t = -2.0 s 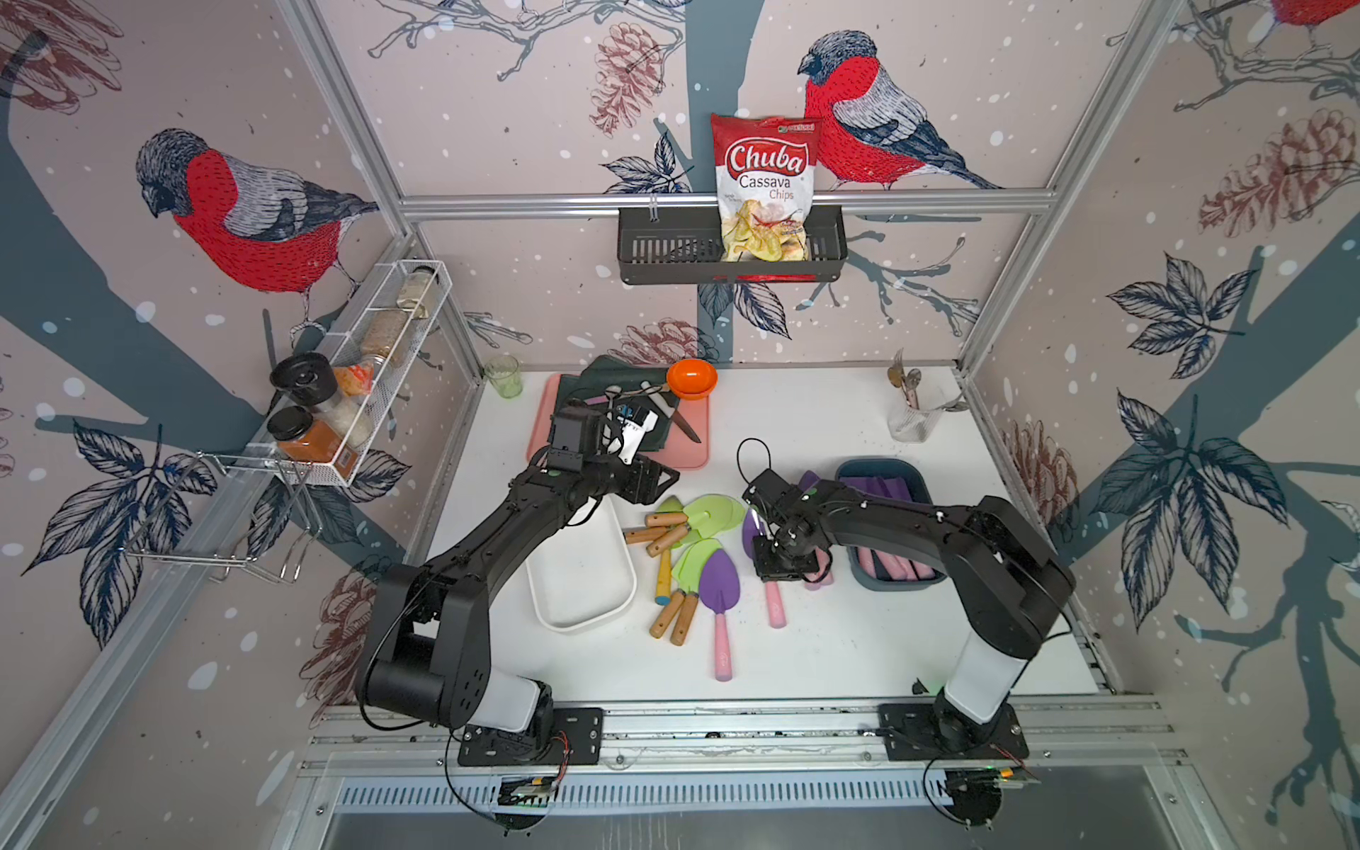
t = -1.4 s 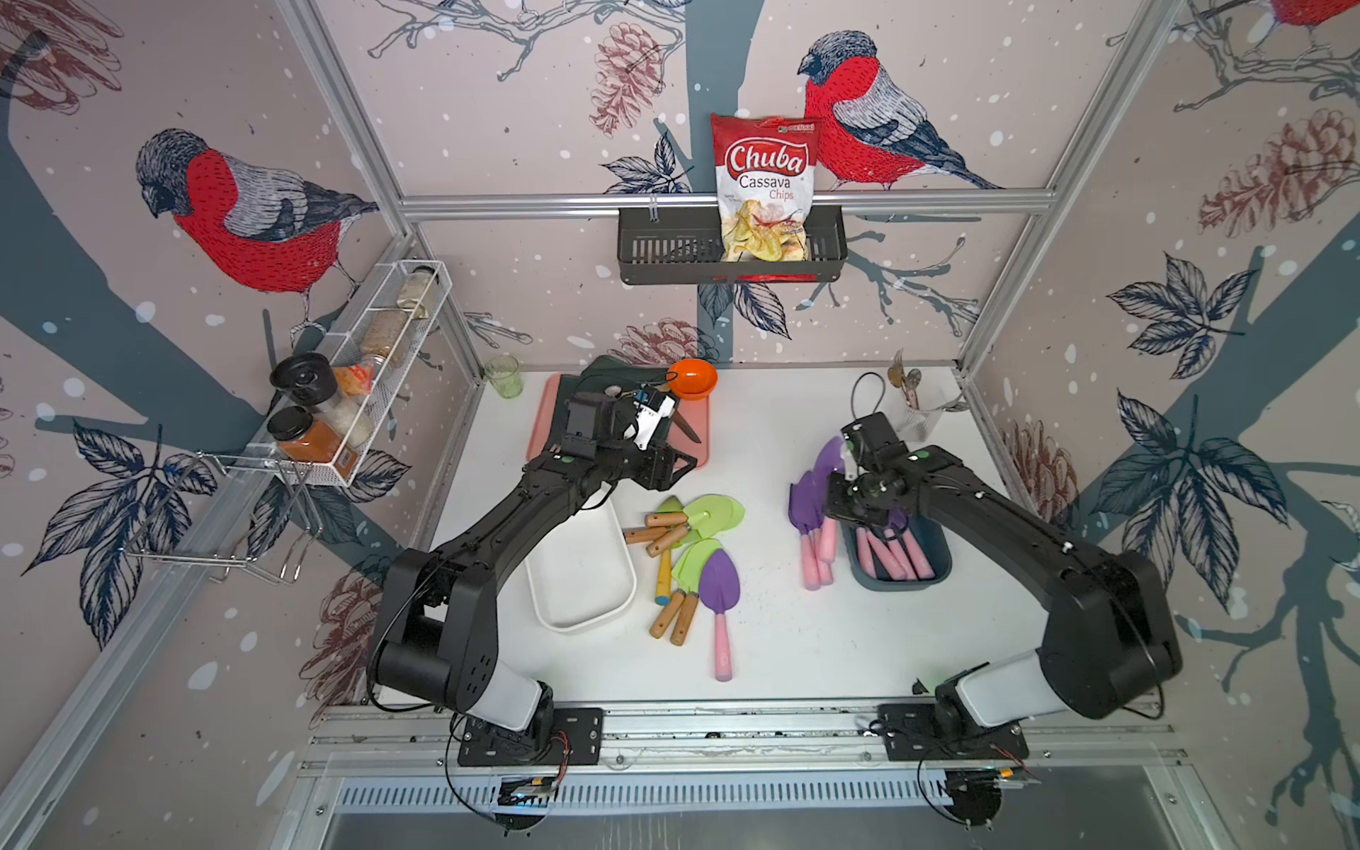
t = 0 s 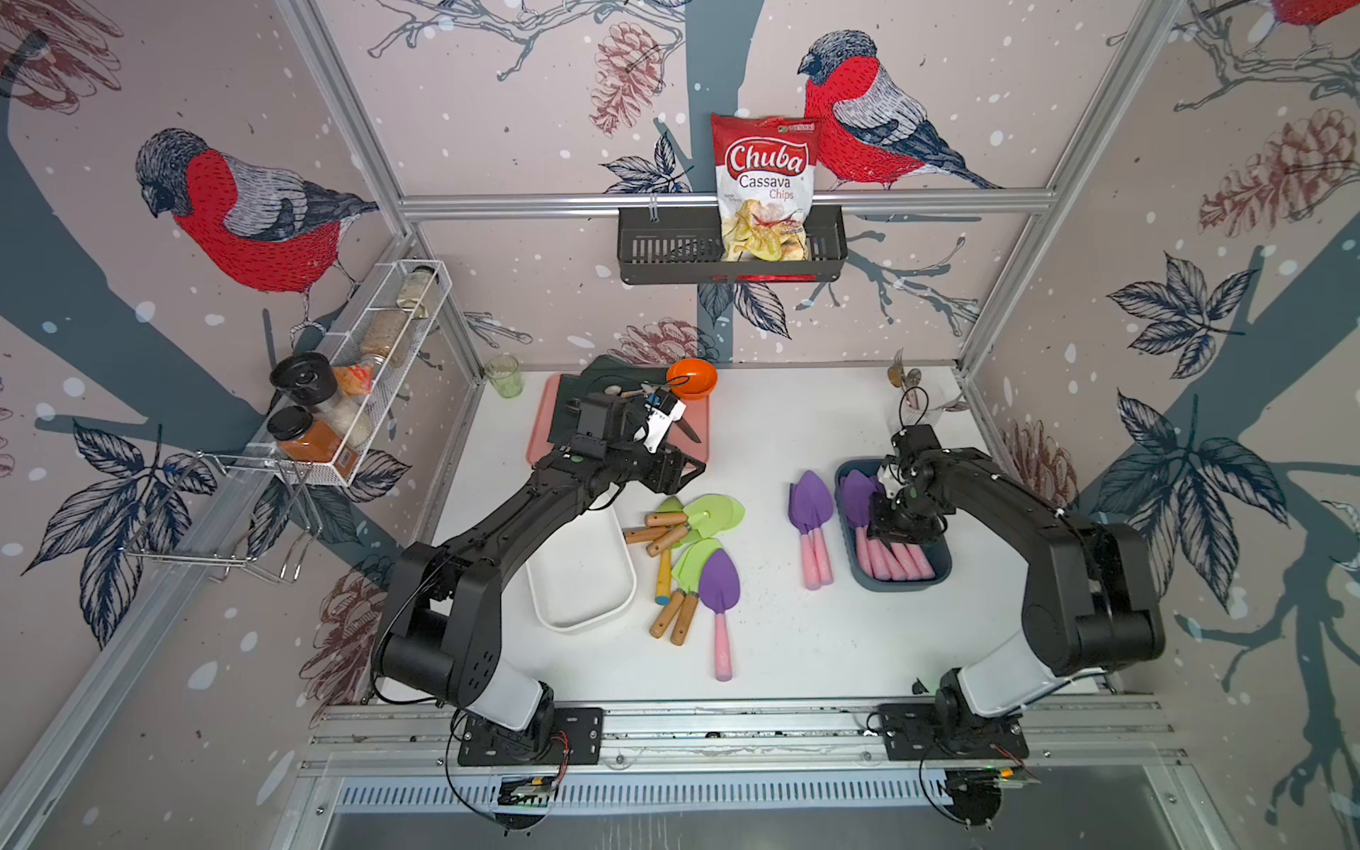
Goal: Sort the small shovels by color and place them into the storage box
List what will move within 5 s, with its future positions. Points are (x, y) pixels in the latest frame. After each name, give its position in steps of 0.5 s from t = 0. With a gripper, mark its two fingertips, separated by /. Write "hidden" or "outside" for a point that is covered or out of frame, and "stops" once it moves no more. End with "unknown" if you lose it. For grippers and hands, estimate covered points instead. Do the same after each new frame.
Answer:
purple pointed shovel with pink handle: (816, 525) (816, 525) (816, 525) (816, 525) (814, 524) (805, 518) (786, 450) (753, 396) (748, 382) (745, 348) (741, 331)
robot's left gripper: (680, 452)/(704, 467) (680, 453)/(704, 468) (677, 456)/(702, 471) (666, 463)/(691, 478) (661, 463)/(687, 478) (661, 464)/(686, 478) (677, 449)/(697, 463) (711, 438)/(724, 452) (717, 441)/(721, 444) (729, 411)/(733, 414) (731, 400)/(734, 402)
robot's right gripper: (867, 536)/(883, 539) (862, 534)/(877, 537) (837, 499)/(853, 499) (807, 534)/(822, 535) (811, 543)/(825, 543) (806, 537)/(815, 537) (785, 465)/(794, 466) (732, 411)/(738, 414) (720, 404)/(727, 406) (750, 381)/(758, 384) (742, 357)/(749, 359)

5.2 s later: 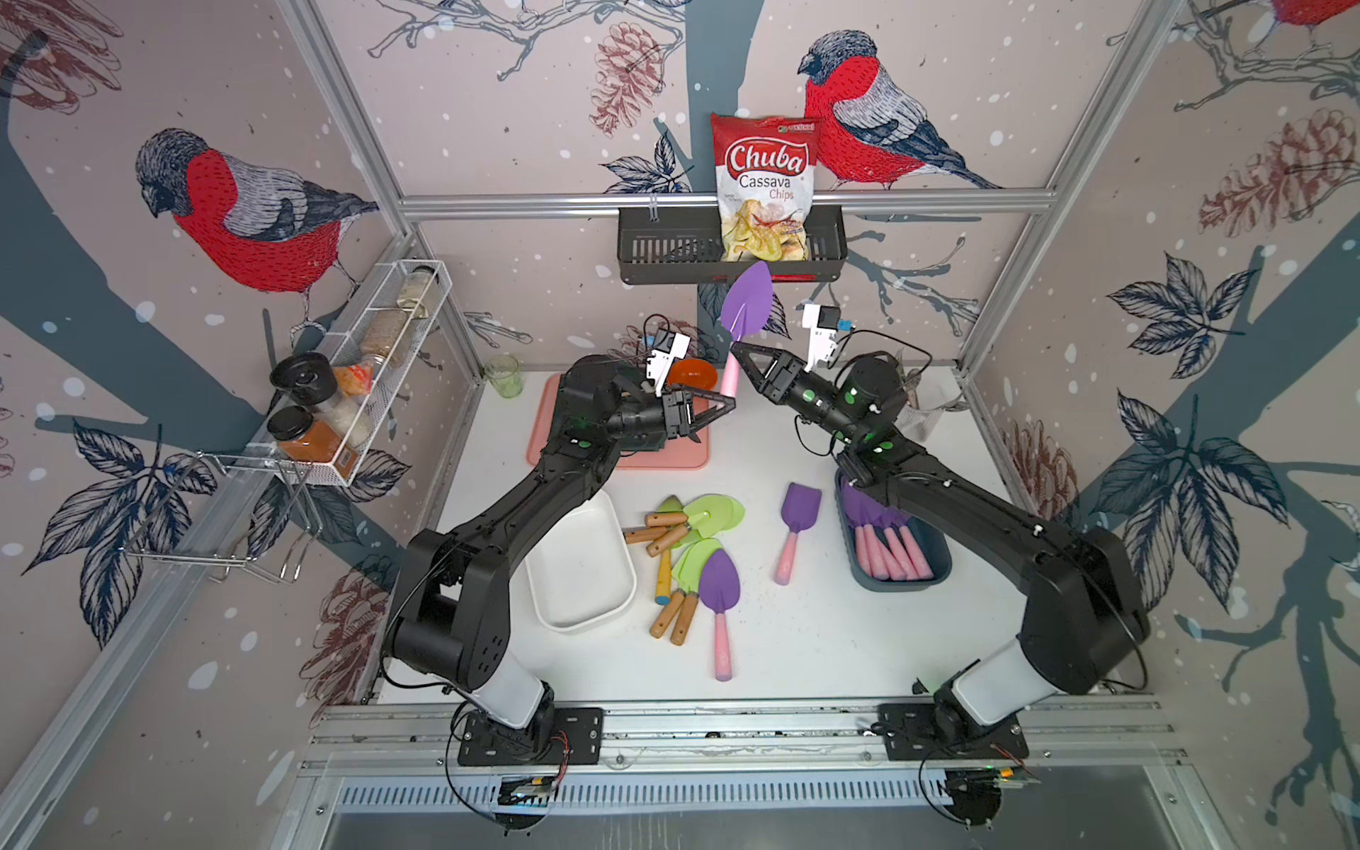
purple pointed shovel with pink handle: (739, 327) (737, 324) (737, 325) (801, 397) (865, 468) (886, 513) (884, 519) stops
robot's left gripper: (730, 400)/(733, 402) (730, 398)/(733, 400) (729, 400)/(732, 401) (723, 397)/(732, 402) (710, 414)/(723, 423) (704, 426)/(718, 437) (703, 429)/(718, 439) (702, 431)/(716, 442) (683, 463)/(700, 478) stops
robot's right gripper: (733, 346)/(740, 348) (729, 345)/(735, 347) (723, 349)/(725, 350) (766, 371)/(771, 373) (863, 479)/(871, 483) (882, 525)/(891, 528) (887, 532)/(900, 537) (884, 512)/(904, 518) (795, 518)/(815, 522) (780, 531)/(799, 537) (788, 543)/(795, 545)

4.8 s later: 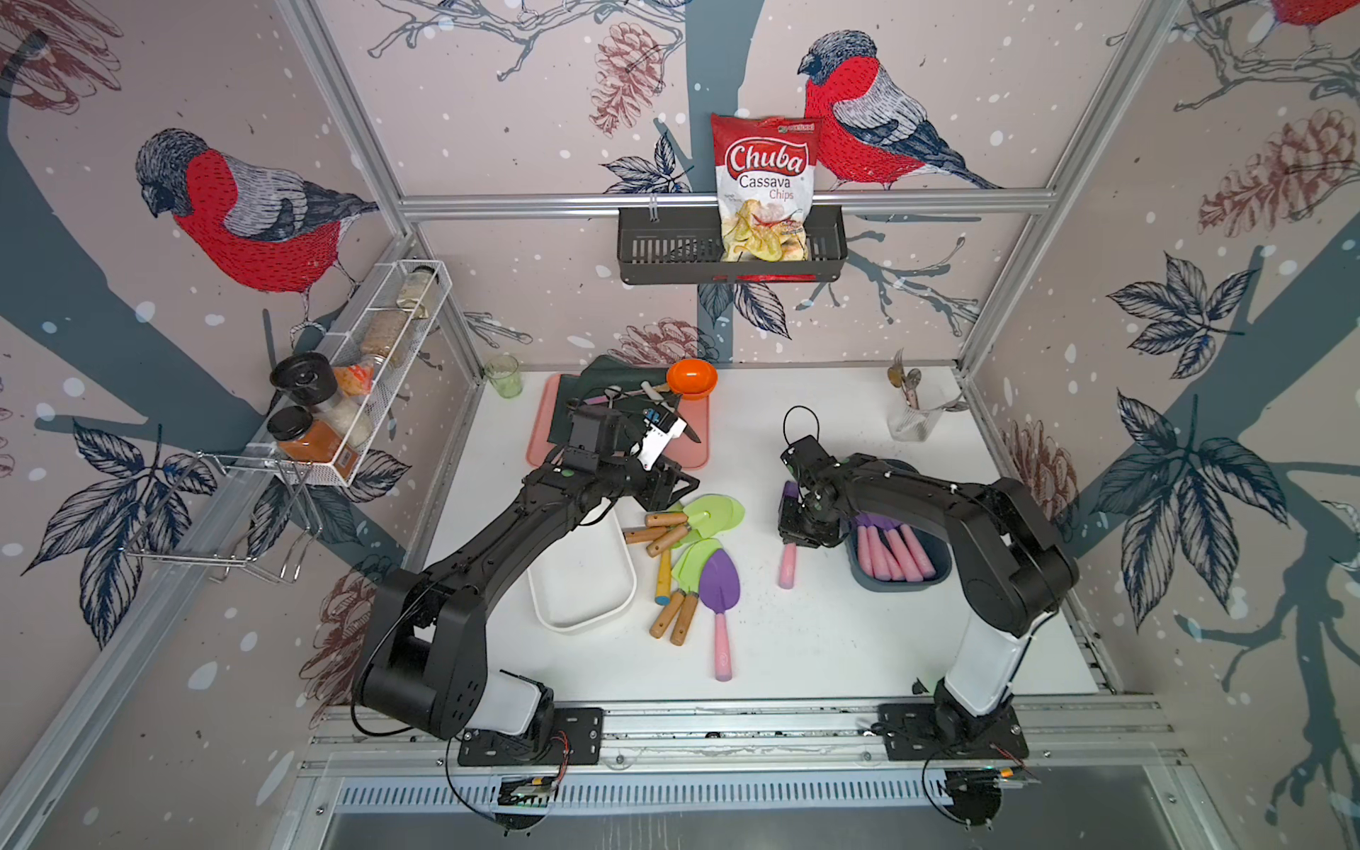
purple square shovel with pink handle: (793, 531) (828, 496) (859, 490) (888, 502) (909, 514) (897, 523) stops
robot's left gripper: (680, 468)/(697, 483) (682, 469)/(698, 484) (713, 468)/(728, 485) (717, 472)/(731, 490) (715, 474)/(730, 492) (716, 474)/(730, 492) (716, 473)/(730, 492) (676, 469)/(697, 495) (634, 504)/(649, 545) (607, 514)/(628, 550) (607, 509)/(629, 543)
robot's right gripper: (788, 543)/(793, 544) (803, 523)/(812, 525) (918, 497)/(928, 499) (913, 514)/(923, 515) (905, 519)/(931, 520) (892, 528)/(910, 528) (895, 521)/(915, 521) (802, 506)/(823, 502) (706, 603)/(727, 599) (699, 633)/(720, 629) (719, 634)/(729, 633)

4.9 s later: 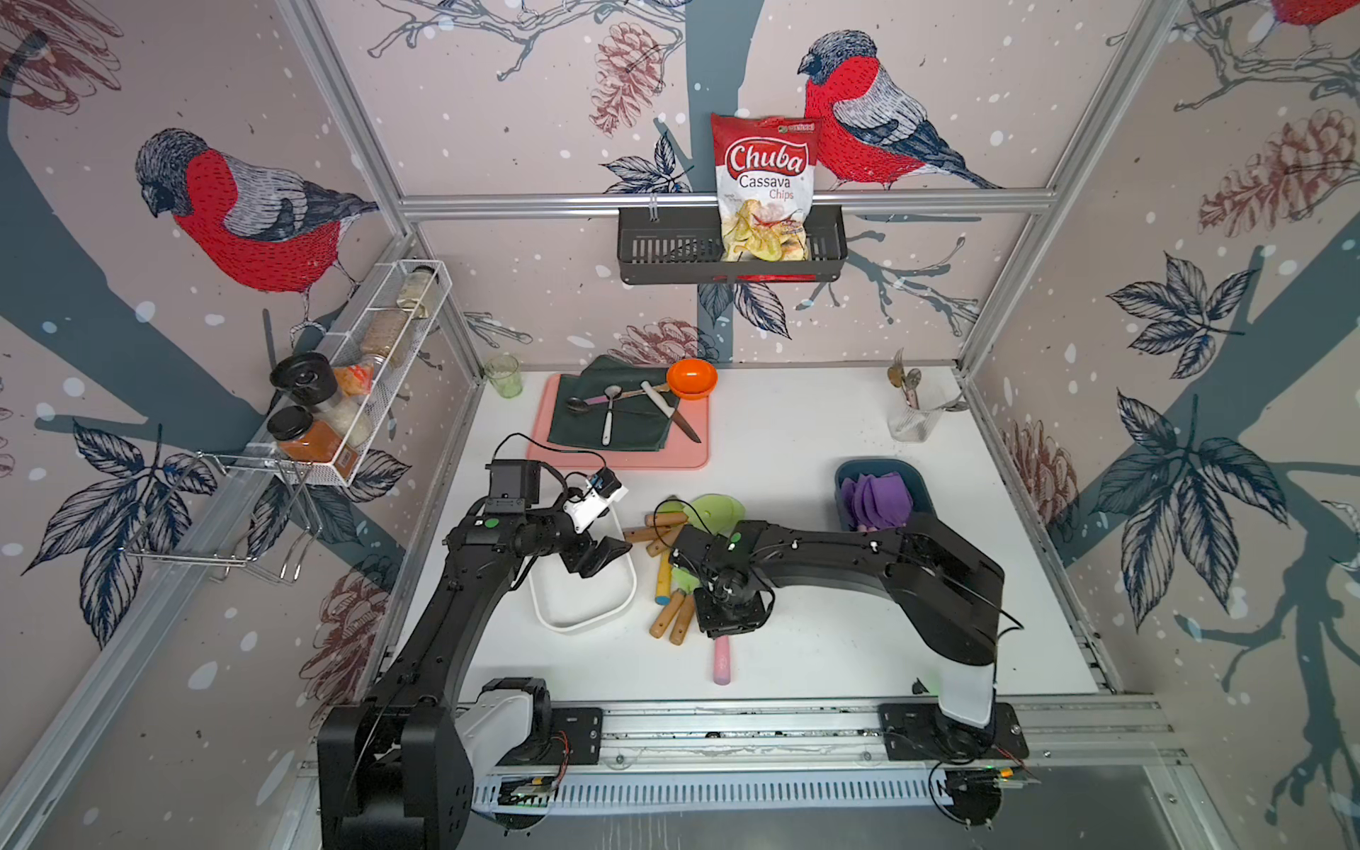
purple pointed shovel with pink handle: (720, 614) (748, 608) (841, 533) (913, 493) (920, 501) (910, 518) (907, 526) stops
robot's left gripper: (607, 511)/(629, 546) (612, 499)/(633, 530) (672, 472)/(686, 503) (694, 476)/(707, 505) (696, 480)/(709, 509) (694, 482)/(708, 511) (694, 482)/(708, 511) (692, 482)/(707, 511) (679, 472)/(695, 497) (690, 505)/(699, 520) (691, 514)/(700, 525)
robot's right gripper: (713, 635)/(729, 633) (744, 621)/(754, 620) (809, 517)/(819, 517) (918, 504)/(929, 505) (916, 513)/(926, 514) (906, 539)/(916, 537) (899, 529)/(925, 524) (898, 517)/(918, 516) (809, 491)/(830, 489) (780, 493)/(800, 494) (789, 506)/(808, 508)

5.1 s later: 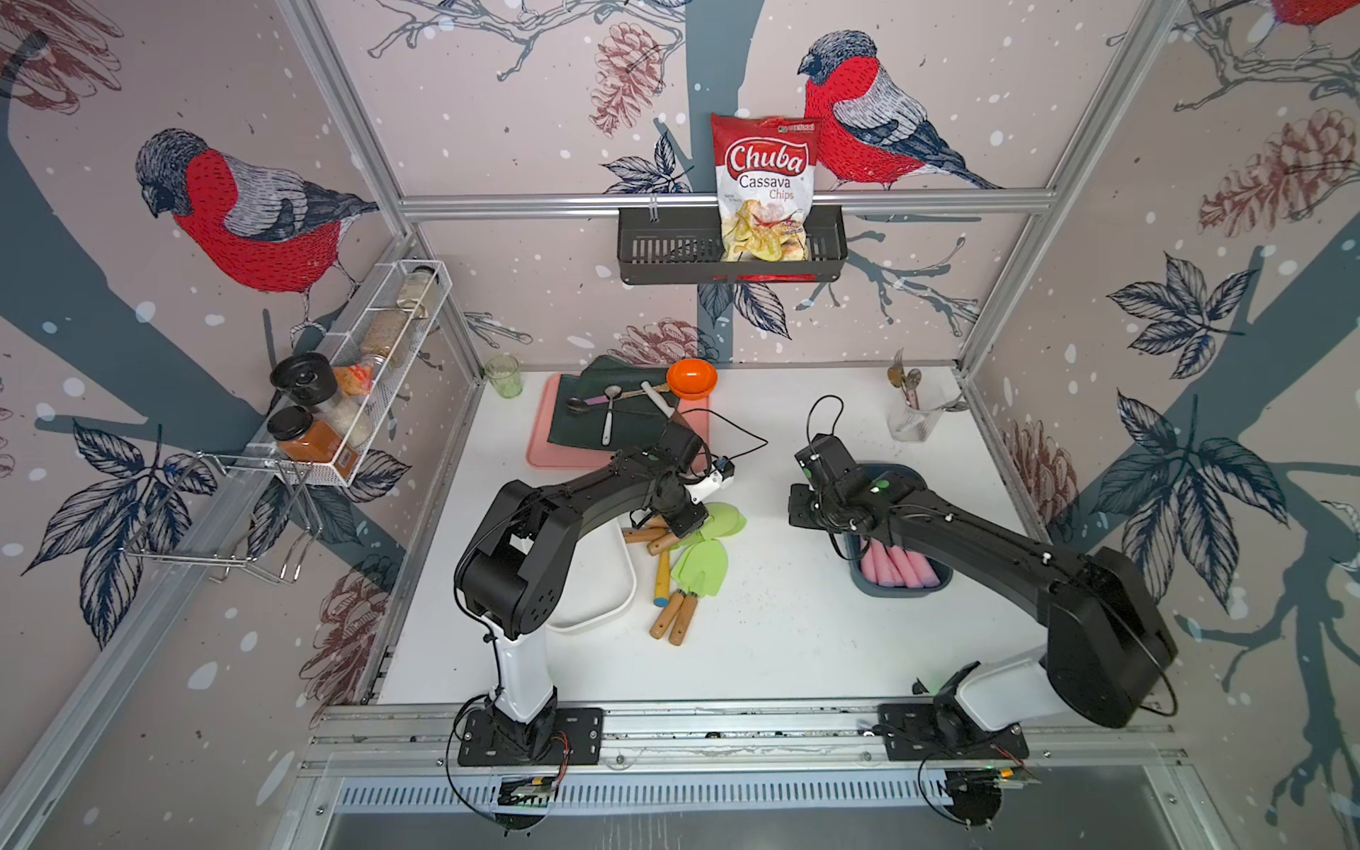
green shovel with wooden handle: (697, 529) (697, 533) (697, 531) (697, 531) (697, 525) (714, 480) (718, 422) (710, 380) (702, 378) (698, 382) (713, 401)
robot's left gripper: (692, 515)/(700, 525) (693, 514)/(702, 527) (687, 512)/(697, 528) (681, 523)/(691, 540) (683, 525)/(688, 534) (698, 494)/(704, 501) (712, 430)/(717, 434) (704, 393)/(706, 392) (701, 391)/(702, 390) (689, 395)/(692, 394) (598, 459)/(619, 451)
robot's right gripper: (789, 507)/(809, 509) (788, 508)/(808, 510) (778, 505)/(797, 506) (765, 511)/(785, 511) (771, 509)/(791, 510) (781, 479)/(802, 482) (790, 435)/(808, 439) (739, 418)/(751, 415) (700, 407)/(709, 403) (693, 411)/(697, 410) (704, 433)/(712, 433)

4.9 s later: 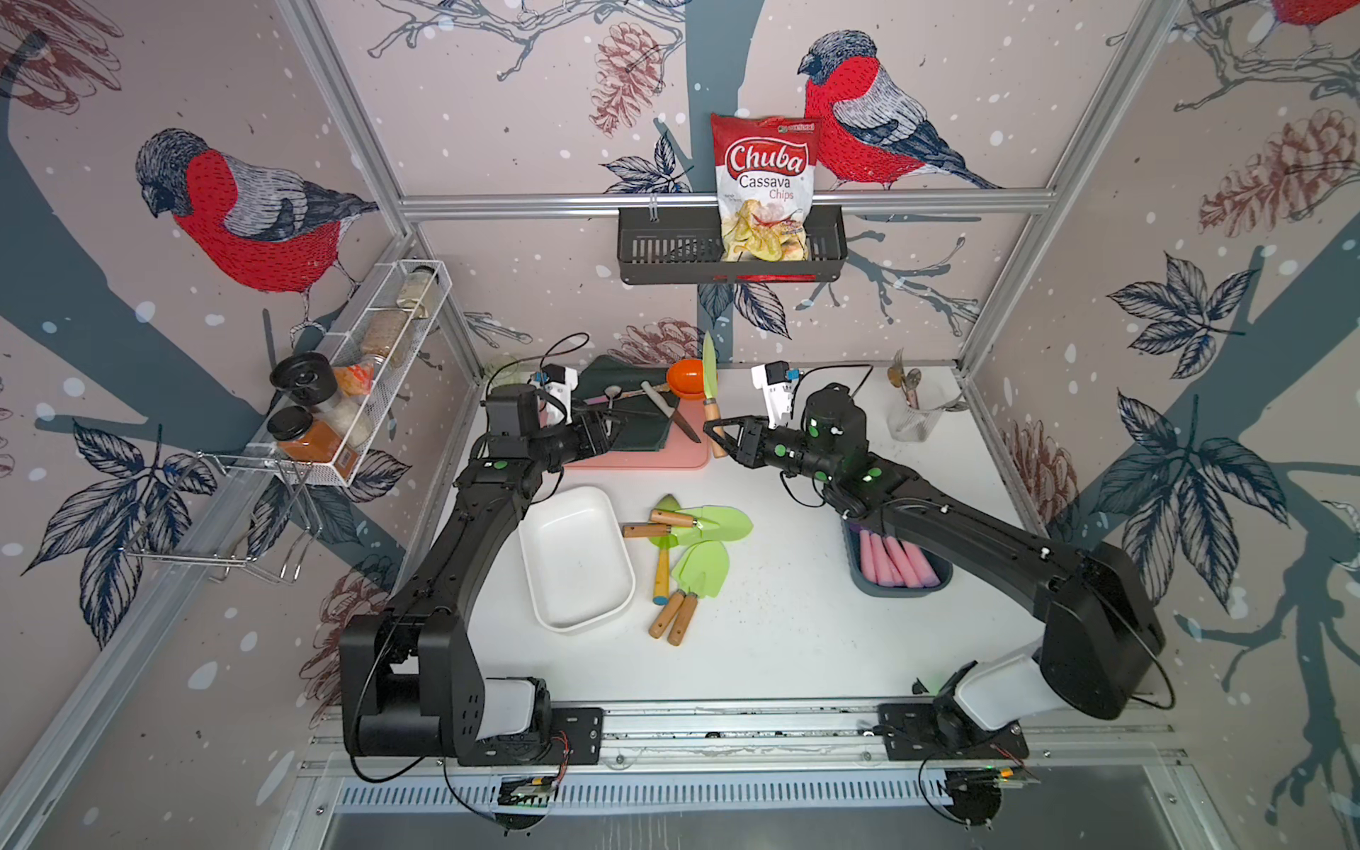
green shovel with wooden handle: (712, 395) (719, 424) (730, 438) (745, 447) (727, 450) (684, 467) (651, 496) (640, 516) stops
green shovel with wooden handle: (703, 521) (703, 521) (736, 515) (754, 511) stops
green shovel with wooden handle: (672, 531) (672, 531) (708, 531) (731, 533) (733, 533) (742, 530) stops
green shovel with yellow handle: (665, 548) (665, 548) (681, 547) (691, 546) (693, 546) (709, 549) stops
green shovel with wooden handle: (684, 586) (684, 586) (691, 588) (696, 589) (697, 589) (721, 598) stops
green shovel with wooden handle: (697, 589) (697, 589) (704, 591) (709, 593) (710, 593) (734, 602) stops
white storage box: (580, 561) (580, 561) (610, 547) (632, 534) (635, 531) (654, 536) (661, 533) (660, 525) stops
robot's left gripper: (607, 426)/(626, 420) (599, 518)/(623, 505) (652, 530)/(675, 516) (681, 497)/(704, 482) (588, 515)/(619, 495) (614, 558)/(642, 535) (589, 521)/(619, 497) (571, 527)/(601, 503) (574, 531)/(603, 507) (557, 529)/(587, 507) (559, 525)/(590, 506)
robot's right gripper: (705, 427)/(712, 426) (711, 454)/(718, 454) (725, 471)/(733, 470) (740, 478)/(750, 480) (717, 476)/(727, 478) (675, 489)/(686, 491) (639, 522)/(650, 525) (636, 550)/(648, 552) (618, 541)/(639, 543) (630, 540)/(653, 538) (632, 545)/(648, 543)

